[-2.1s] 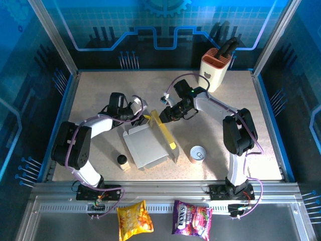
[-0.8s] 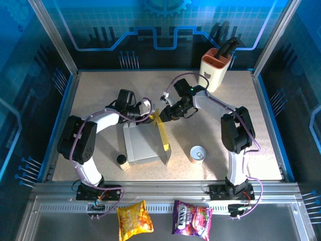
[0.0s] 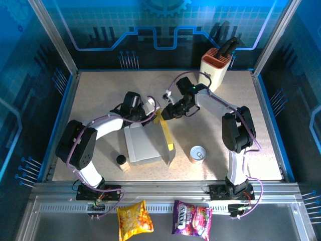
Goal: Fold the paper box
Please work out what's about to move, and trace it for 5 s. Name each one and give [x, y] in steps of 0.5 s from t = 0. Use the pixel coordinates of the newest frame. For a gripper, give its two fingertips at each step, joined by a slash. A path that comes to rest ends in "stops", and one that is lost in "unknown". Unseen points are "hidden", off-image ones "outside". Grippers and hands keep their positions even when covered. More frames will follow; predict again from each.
yellow and white paper box: [150, 139] [154, 142] [155, 144] [157, 143] [158, 143] [158, 142] [159, 142] stops
robot's left gripper: [156, 114]/[157, 114] [153, 117]/[155, 119] [150, 123]/[154, 125] [155, 121]/[155, 121] [153, 117]/[156, 118] [155, 117]/[155, 117] [154, 118]/[157, 120] [155, 120]/[158, 122] [147, 116]/[154, 120] [134, 115]/[144, 119] [131, 116]/[140, 119]
robot's right gripper: [162, 120]/[165, 120] [163, 122]/[166, 121] [160, 124]/[164, 124] [160, 124]/[163, 123] [160, 124]/[163, 123] [160, 123]/[164, 122] [161, 123]/[165, 122] [161, 121]/[165, 120] [159, 116]/[166, 114] [149, 113]/[161, 109] [152, 122]/[161, 117]

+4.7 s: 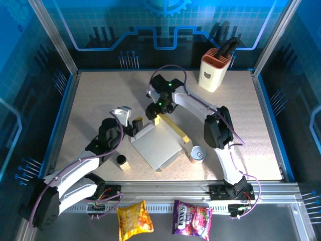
yellow and white paper box: [161, 142] [161, 142] [159, 142] [158, 136] [161, 131] [163, 131] stops
robot's left gripper: [131, 114]/[141, 118] [130, 116]/[140, 119] [130, 116]/[140, 119] [128, 116]/[138, 119] [121, 118]/[132, 119] [121, 114]/[132, 113] [134, 111]/[143, 109] [141, 110]/[146, 109] stops
robot's right gripper: [150, 118]/[161, 113] [153, 121]/[161, 117] [154, 120]/[159, 117] [152, 114]/[156, 111] [150, 113]/[152, 108] [143, 120]/[147, 109] [164, 109]/[173, 106] [172, 111]/[180, 111] [176, 111]/[184, 111] stops

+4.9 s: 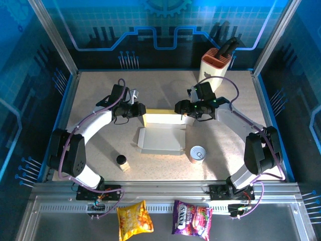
robot's right gripper: [176, 110]/[184, 113] [177, 114]/[183, 117] [175, 109]/[178, 112] [177, 109]/[182, 113] [185, 113]/[192, 117] [182, 118]/[188, 121] [180, 119]/[183, 121] [177, 122]/[180, 123] [176, 123]/[178, 124] [176, 122]/[180, 123] [180, 120]/[186, 121]

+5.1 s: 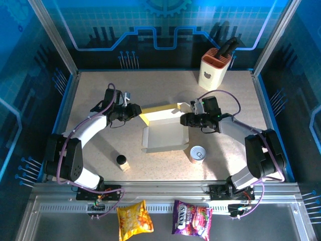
yellow and white paper box: [165, 127] [166, 127] [166, 127] [166, 127] [166, 127] [164, 126] [160, 127] [155, 129] [150, 131] [156, 130] [160, 130]
robot's left gripper: [138, 114]/[141, 112] [138, 111]/[143, 108] [140, 112]/[146, 109] [141, 114]/[146, 112] [141, 115]/[146, 112] [142, 116]/[147, 113] [139, 119]/[145, 117] [125, 121]/[137, 118] [134, 118]/[142, 116] [142, 114]/[147, 111] [143, 114]/[147, 111]
robot's right gripper: [180, 121]/[186, 121] [187, 119]/[194, 118] [189, 112]/[197, 110] [187, 110]/[193, 108] [187, 109]/[190, 108] [182, 111]/[184, 110] [173, 108]/[174, 107] [163, 107]/[164, 106] [155, 108]/[156, 106] [151, 106]/[152, 104] [154, 113]/[155, 111]

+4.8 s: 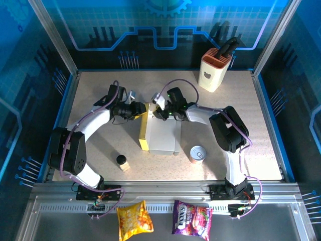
robot's left gripper: [143, 114]/[147, 111] [143, 114]/[147, 112] [145, 115]/[149, 112] [146, 115]/[150, 112] [144, 108]/[151, 103] [143, 110]/[150, 104] [144, 111]/[151, 104] [145, 112]/[152, 106] [145, 112]/[152, 106] [145, 113]/[152, 107] [143, 116]/[151, 110]
robot's right gripper: [153, 113]/[155, 111] [154, 112]/[155, 112] [156, 115]/[156, 114] [156, 114]/[156, 114] [155, 115]/[155, 114] [155, 115]/[155, 115] [154, 115]/[155, 115] [153, 119]/[154, 118] stops

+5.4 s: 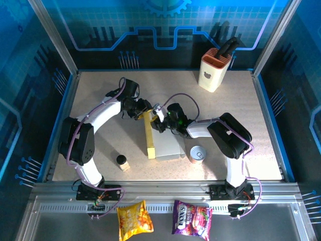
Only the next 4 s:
yellow and white paper box: [164, 135] [162, 139] [161, 145] [162, 146] [162, 147] [162, 148] [159, 148] [152, 148] [152, 148]
robot's left gripper: [144, 116]/[151, 111] [147, 117]/[153, 113] [150, 118]/[157, 116] [151, 119]/[157, 117] [151, 120]/[158, 118] [153, 121]/[159, 119] [150, 121]/[158, 118] [141, 119]/[153, 116] [139, 122]/[147, 120]
robot's right gripper: [149, 122]/[151, 121] [149, 124]/[152, 120] [160, 117]/[162, 113] [158, 120]/[160, 116] [156, 122]/[157, 119] [153, 126]/[154, 123] [152, 124]/[152, 123] [152, 122]/[153, 121] [153, 124]/[155, 123]

